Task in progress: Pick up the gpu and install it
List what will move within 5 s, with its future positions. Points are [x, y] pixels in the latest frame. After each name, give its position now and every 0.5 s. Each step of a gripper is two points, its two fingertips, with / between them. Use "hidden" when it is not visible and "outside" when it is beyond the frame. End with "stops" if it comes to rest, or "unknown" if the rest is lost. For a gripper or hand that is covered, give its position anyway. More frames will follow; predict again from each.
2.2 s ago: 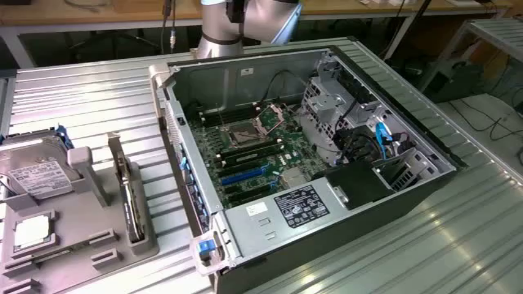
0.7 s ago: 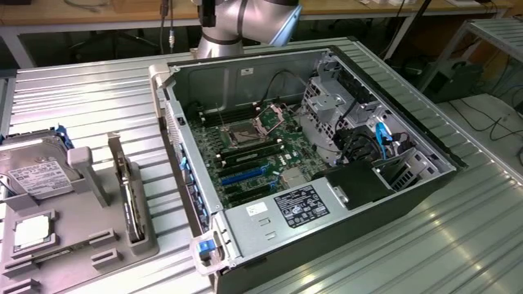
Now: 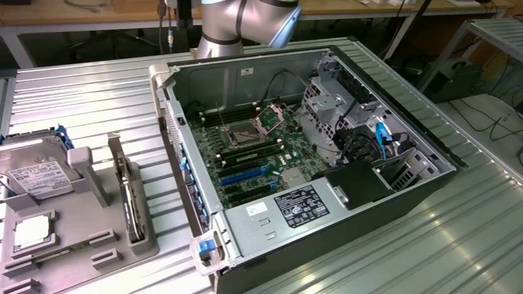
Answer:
gripper: [186, 25]/[185, 25] [167, 28]/[166, 28] [149, 31]/[148, 31] [124, 35]/[123, 35] [103, 38]/[102, 38] [82, 41]/[81, 42] [60, 45]/[59, 45] [59, 45]/[59, 45] [59, 45]/[59, 45] [60, 45]/[58, 45] [70, 45]/[48, 47]

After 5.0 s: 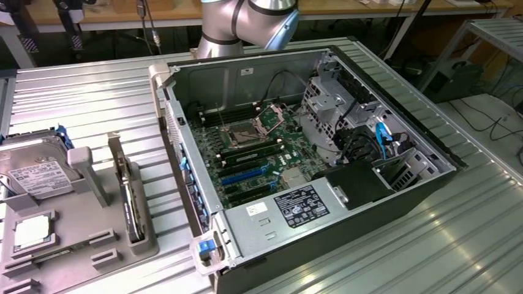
gripper: [70, 45]/[48, 47] [82, 43]/[31, 46] [89, 42]/[21, 50] [93, 61]/[26, 71] [96, 70]/[31, 81] [100, 82]/[36, 94] [103, 93]/[40, 105] [106, 100]/[45, 113] [108, 107]/[50, 120] [111, 113]/[54, 126] [113, 119]/[57, 132]

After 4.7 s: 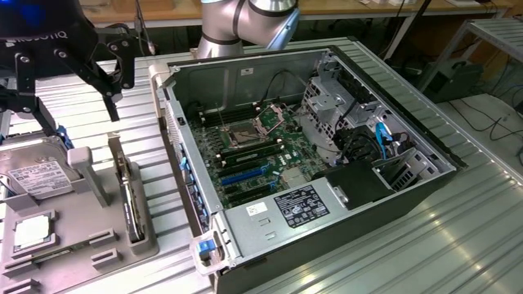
gripper: [112, 116]/[55, 129] [114, 121]/[59, 135] [116, 127]/[62, 140] [118, 132]/[66, 145] [120, 137]/[69, 150] [121, 142]/[72, 155] [123, 146]/[74, 159] [125, 150]/[77, 162] [126, 153]/[80, 165] [127, 157]/[82, 169] [128, 158]/[84, 170]

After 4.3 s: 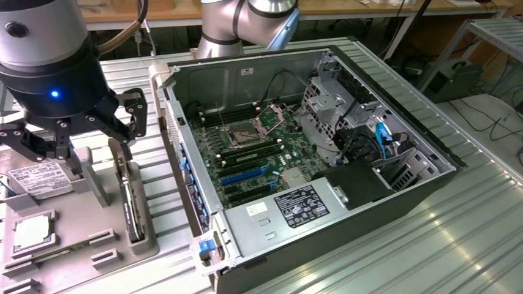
gripper: [127, 155]/[81, 168] [128, 157]/[83, 169] [129, 161]/[86, 173] [131, 164]/[88, 176] [132, 168]/[90, 180] [133, 172]/[92, 184] [135, 175]/[95, 188] [136, 179]/[97, 191] [138, 182]/[99, 194] [141, 185]/[104, 197] [143, 190]/[106, 202]

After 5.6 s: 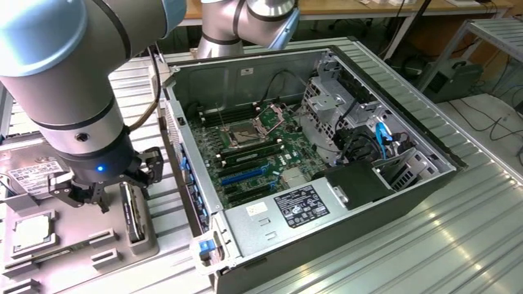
graphics card: [129, 198] [129, 198] [129, 198] [129, 198] [129, 198] [129, 198] [129, 198] [129, 198] [129, 197] [125, 193] [122, 189]
gripper: [145, 194]/[108, 206] [145, 195]/[109, 207] [146, 196]/[110, 208] [147, 199]/[111, 211] [145, 200]/[114, 210] [142, 201]/[118, 210] [139, 203]/[123, 209] [137, 204]/[125, 208] [137, 204]/[125, 208] [135, 200]/[123, 204] [132, 192]/[119, 196]

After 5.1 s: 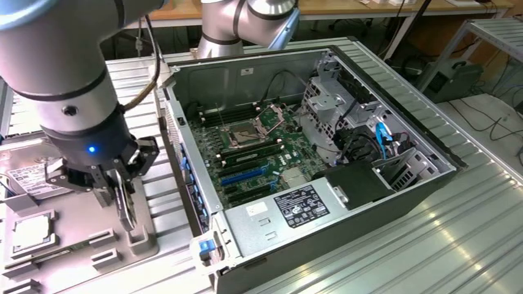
graphics card: [122, 188] [117, 179] [113, 170] [109, 162] [104, 152] [98, 141] [91, 126] [87, 113] [91, 106] [110, 100] [137, 95]
gripper: [131, 191]/[118, 195] [127, 181]/[114, 186] [122, 170]/[108, 175] [118, 161]/[103, 165] [114, 151]/[98, 155] [109, 139]/[92, 143] [103, 126]/[85, 130] [96, 110]/[77, 114] [96, 103]/[76, 107] [117, 100]/[98, 104] [139, 97]/[121, 100]

